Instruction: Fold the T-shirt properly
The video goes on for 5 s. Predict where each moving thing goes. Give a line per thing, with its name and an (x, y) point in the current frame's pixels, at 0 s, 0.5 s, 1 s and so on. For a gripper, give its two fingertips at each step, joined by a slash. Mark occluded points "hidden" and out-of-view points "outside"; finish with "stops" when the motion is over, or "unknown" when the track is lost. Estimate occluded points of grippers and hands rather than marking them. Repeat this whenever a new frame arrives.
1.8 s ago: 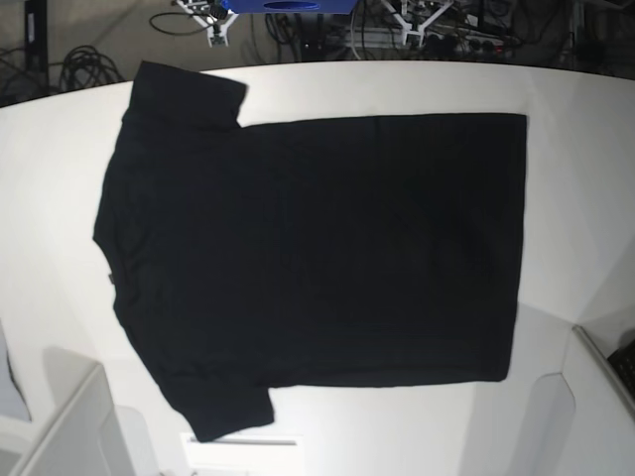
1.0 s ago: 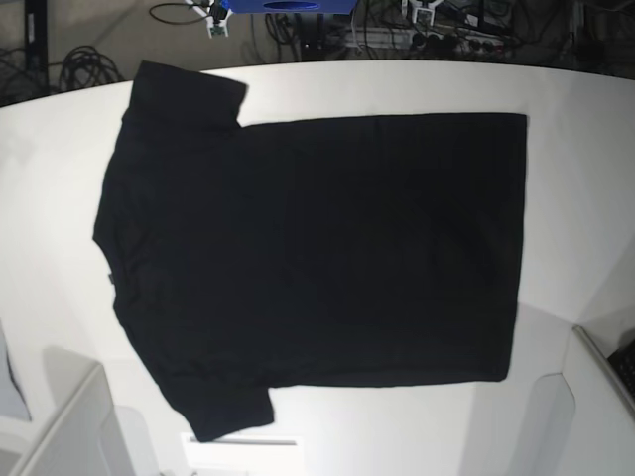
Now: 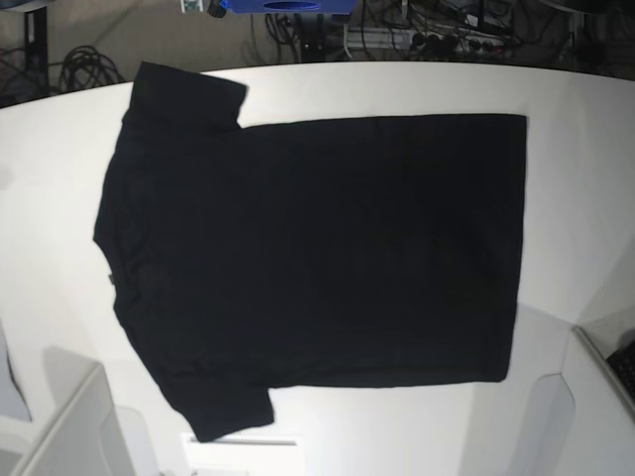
robot's left gripper: outside (497, 9)/(497, 9) (548, 62)/(548, 62) (590, 95)/(556, 96) (575, 119)/(544, 123) (597, 128)/(568, 134) (581, 121)/(550, 128) (567, 123)/(536, 130) (543, 124)/(515, 132) (524, 134)/(496, 142) (501, 138)/(501, 138)
robot's right gripper: outside (142, 11)/(142, 11) (96, 77)/(96, 77) (153, 131)/(133, 127) (115, 146)/(87, 134) (128, 127)/(103, 116) (138, 126)/(113, 117) (146, 123)/(140, 121) stops

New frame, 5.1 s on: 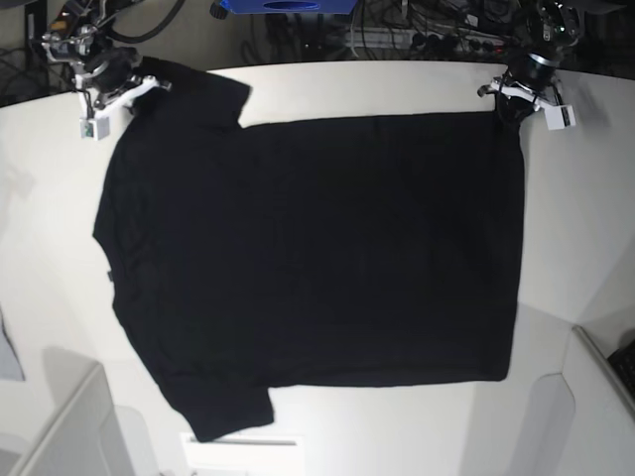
black T-shirt: (305, 249) (312, 221) (312, 231) (312, 241) (314, 254) (317, 265) (317, 268) stops
robot's left gripper: (502, 134)/(501, 134) (519, 104)/(518, 104) (522, 132)/(521, 132) (523, 157)/(522, 157) (529, 175)/(528, 175) (531, 191)/(531, 191) (530, 196)/(529, 197) (533, 210)/(532, 210) (525, 223)/(524, 223) (526, 225)/(525, 225) (527, 228)/(526, 228)
robot's right gripper: (142, 117)/(141, 117) (138, 96)/(138, 96) (132, 129)/(131, 128) (127, 164)/(126, 164) (118, 199)/(117, 199) (141, 233)/(140, 233) (148, 249)/(147, 249) (167, 260)/(166, 260) (165, 272)/(164, 272) (162, 277)/(162, 277) (163, 278)/(160, 277)

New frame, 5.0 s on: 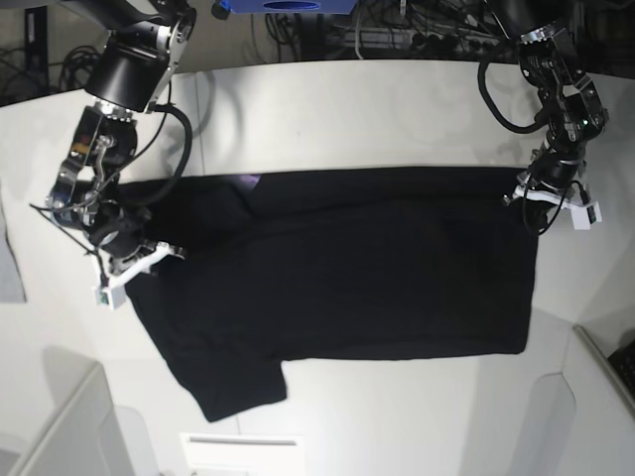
black T-shirt: (317, 272) (319, 271) (319, 271) (319, 271) (319, 271) (319, 271) (320, 260) (322, 231) (324, 210) (325, 196) (325, 192)
robot's left gripper: (527, 228)/(526, 228) (576, 218)/(549, 234) (563, 156)/(539, 172) (539, 186)/(518, 204) (542, 187)/(522, 205) (541, 188)/(531, 194) (538, 175)/(537, 176) (542, 145)/(541, 145) (548, 131)/(546, 132) (548, 111)/(546, 112) (552, 109)/(544, 112)
robot's right gripper: (163, 278)/(160, 277) (123, 269)/(106, 261) (133, 190)/(110, 174) (131, 207)/(110, 190) (121, 212)/(104, 193) (115, 207)/(110, 201) (111, 196)/(110, 195) (101, 169)/(99, 168) (101, 151)/(99, 150) (106, 127)/(104, 125) (113, 129)/(100, 120)

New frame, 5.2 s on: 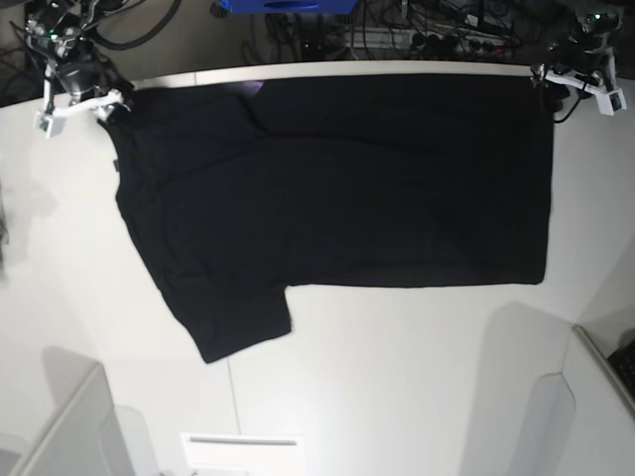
robot's left gripper: (579, 101)/(552, 113) (622, 129)/(592, 143) (606, 183)/(606, 183) (574, 215)/(574, 215) (566, 244)/(566, 244) (571, 251)/(571, 251) (583, 248)/(569, 250) (585, 262)/(563, 267) (579, 269)/(542, 281) (553, 282)/(516, 293) (538, 283)/(530, 285)
robot's right gripper: (109, 127)/(86, 110) (110, 161)/(84, 147) (125, 229)/(96, 219) (130, 266)/(104, 255) (164, 317)/(138, 307) (172, 330)/(149, 317) (182, 324)/(157, 313) (172, 313)/(172, 313) stops

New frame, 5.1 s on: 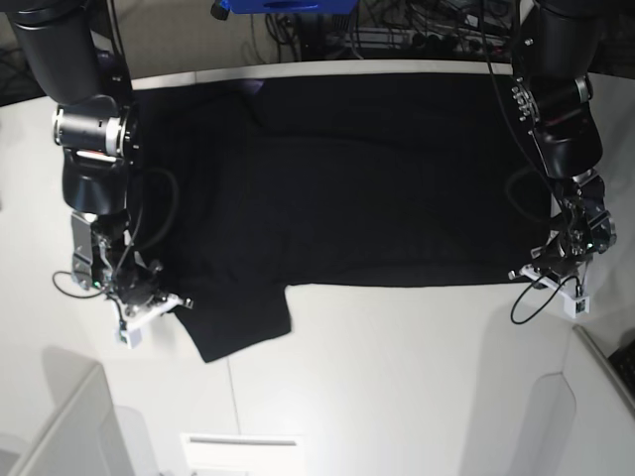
black T-shirt: (325, 192) (325, 192) (325, 192) (325, 191) (325, 189) (323, 184) (320, 177) (321, 163) (322, 155) (324, 145) (325, 143)
robot's left gripper: (533, 285)/(531, 285) (540, 290)/(538, 290) (532, 285)/(531, 285) (537, 280)/(535, 280) (540, 266)/(538, 266) (540, 260)/(539, 260) (550, 234)/(549, 234) (554, 210)/(552, 210) (566, 188)/(564, 188) (574, 177)/(573, 176) (575, 176)/(574, 176)
robot's right gripper: (172, 313)/(172, 312) (171, 327)/(171, 327) (171, 318)/(171, 318) (169, 318)/(169, 318) (170, 307)/(170, 307) (164, 297)/(164, 297) (163, 282)/(163, 282) (139, 271)/(138, 271) (136, 251)/(136, 251) (128, 226)/(128, 226) (140, 213)/(139, 213)

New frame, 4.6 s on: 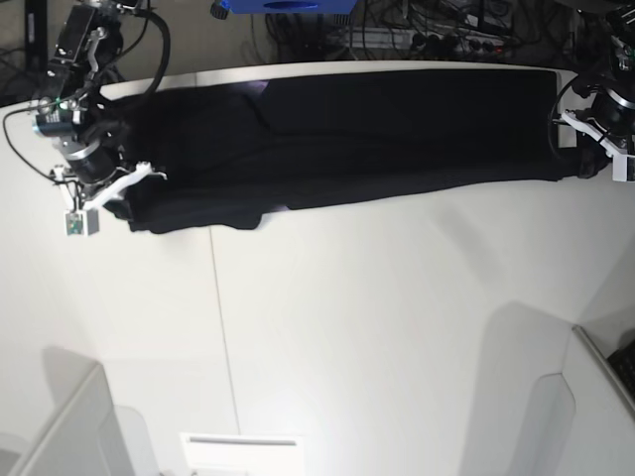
black T-shirt: (325, 143) (325, 143) (328, 139) (330, 135) (330, 133) (330, 132) (330, 133) (330, 133) (330, 134) (329, 157) (326, 184)
robot's left gripper: (579, 177)/(577, 177) (575, 170)/(573, 170) (574, 157)/(572, 157) (570, 138)/(569, 138) (552, 121)/(551, 121) (551, 121)/(549, 120) (588, 148)/(561, 145) (535, 136)/(534, 136) (547, 146)/(547, 146) (527, 141)/(527, 141) (519, 183)/(518, 183)
robot's right gripper: (128, 225)/(127, 225) (131, 209)/(130, 209) (121, 174)/(121, 174) (124, 160)/(124, 160) (121, 148)/(121, 148) (128, 140)/(114, 135) (139, 175)/(125, 172) (123, 207)/(123, 206) (131, 217)/(131, 217) (160, 188)/(160, 187) (155, 220)/(155, 220)

